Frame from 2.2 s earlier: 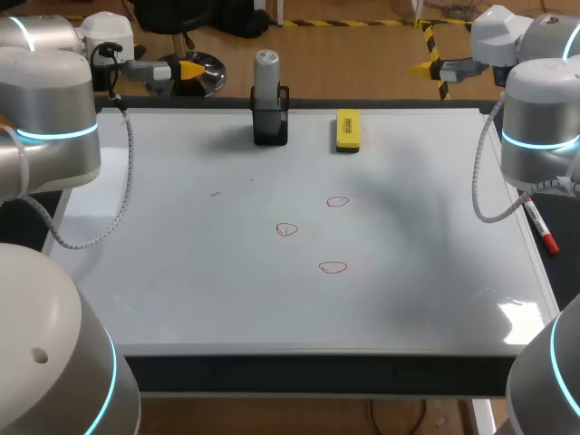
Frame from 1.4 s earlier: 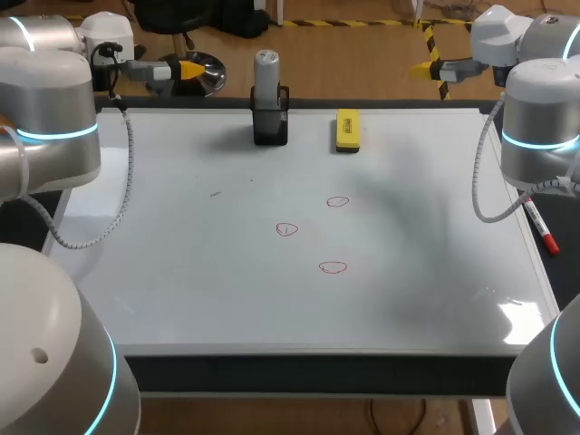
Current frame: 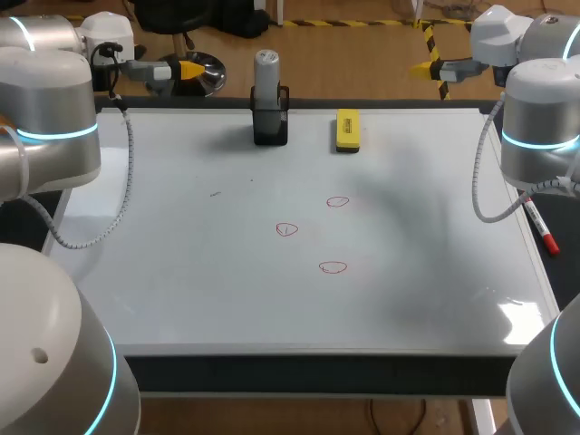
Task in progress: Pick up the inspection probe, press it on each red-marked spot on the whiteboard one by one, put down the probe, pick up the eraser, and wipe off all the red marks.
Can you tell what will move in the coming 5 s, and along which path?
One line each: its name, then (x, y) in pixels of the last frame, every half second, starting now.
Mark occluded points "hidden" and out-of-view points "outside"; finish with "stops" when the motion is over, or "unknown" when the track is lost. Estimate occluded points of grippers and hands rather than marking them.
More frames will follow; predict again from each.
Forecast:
robot's left gripper: (171, 58) (189, 59) (228, 65) (256, 71) (268, 79) (278, 81) (285, 79) stops

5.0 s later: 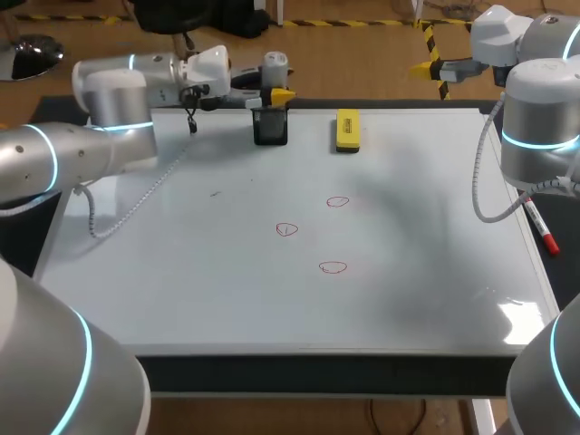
gray cylindrical inspection probe: (273, 94) (270, 84) (266, 65) (263, 50) (260, 40) (249, 71) (233, 105) (220, 135) (217, 145) stops
robot's left gripper: (287, 80) (285, 70) (280, 48) (279, 27) (274, 20) (266, 49) (245, 89) (232, 115) (230, 125) stops

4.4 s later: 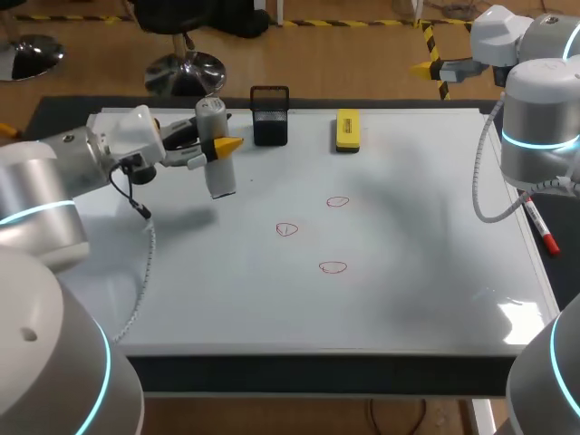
gray cylindrical inspection probe: (216, 148) (215, 147) (214, 146) (207, 146) (193, 148) (185, 149) stops
robot's left gripper: (228, 127) (228, 126) (228, 126) (213, 123) (195, 128) stops
robot's right gripper: (439, 49) (439, 49) (439, 49) (439, 49) (439, 49) (430, 48) (397, 32) (362, 46) (362, 70) (362, 86) (357, 99)

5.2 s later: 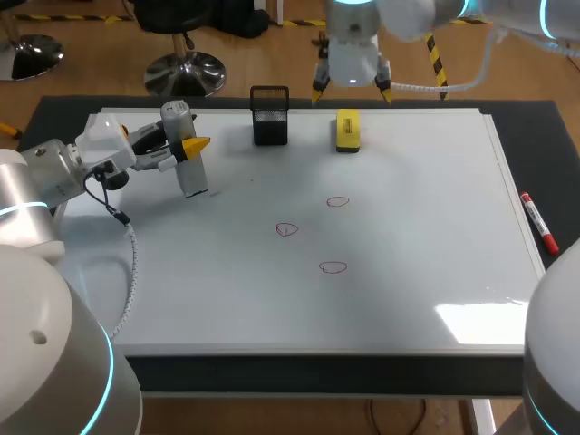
yellow whiteboard eraser: (348, 130) (348, 130) (348, 130) (348, 130) (348, 130) (348, 130) (348, 130) (347, 129) (352, 117) (370, 99) (403, 88)
robot's right gripper: (353, 102) (360, 105) (351, 109) (344, 114) (345, 122) (347, 129) (348, 132) (347, 134) (352, 121) (368, 103) (402, 90)

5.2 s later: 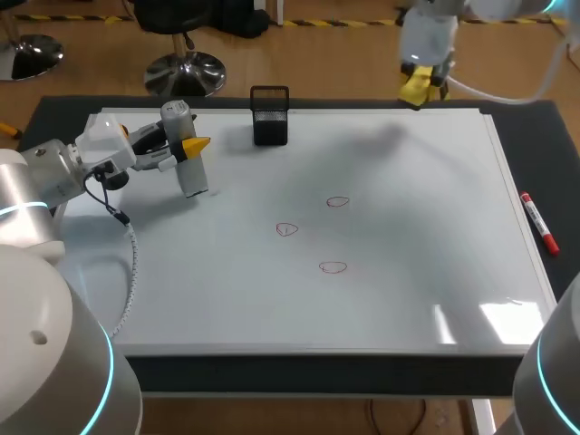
gray cylindrical inspection probe: (185, 149) (185, 149) (185, 149) (185, 149) (185, 149) (185, 149) (188, 148) (210, 147) (251, 159) (267, 171) (281, 182)
yellow whiteboard eraser: (419, 85) (454, 97) (476, 101) stops
robot's left gripper: (194, 128) (194, 128) (194, 128) (194, 128) (194, 128) (194, 128) (194, 128) (220, 126) (265, 139) (286, 154) (295, 165)
robot's right gripper: (419, 90) (456, 102) (477, 107) stops

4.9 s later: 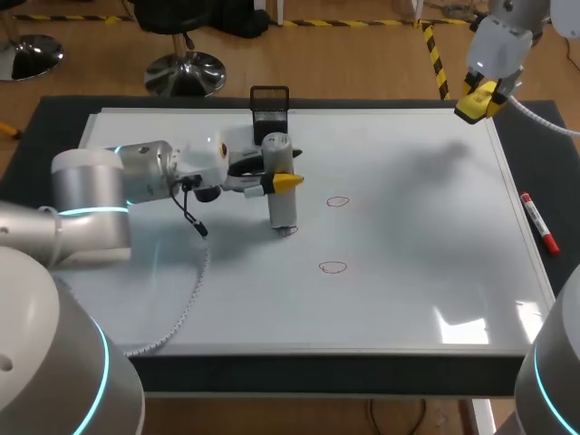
gray cylindrical inspection probe: (280, 181) (284, 184) (286, 186) (278, 178) (246, 155) (211, 138) (176, 124) (168, 124) stops
yellow whiteboard eraser: (479, 101) (479, 101) (479, 101) (479, 101) (479, 101) (479, 101) (479, 101) (479, 101) (479, 101) (435, 120) (390, 140)
robot's left gripper: (294, 163) (300, 170) (302, 171) (294, 164) (263, 137) (211, 112) (185, 103) (177, 103) stops
robot's right gripper: (479, 105) (479, 105) (479, 105) (479, 105) (479, 105) (479, 105) (479, 105) (479, 105) (479, 105) (450, 112) (400, 137)

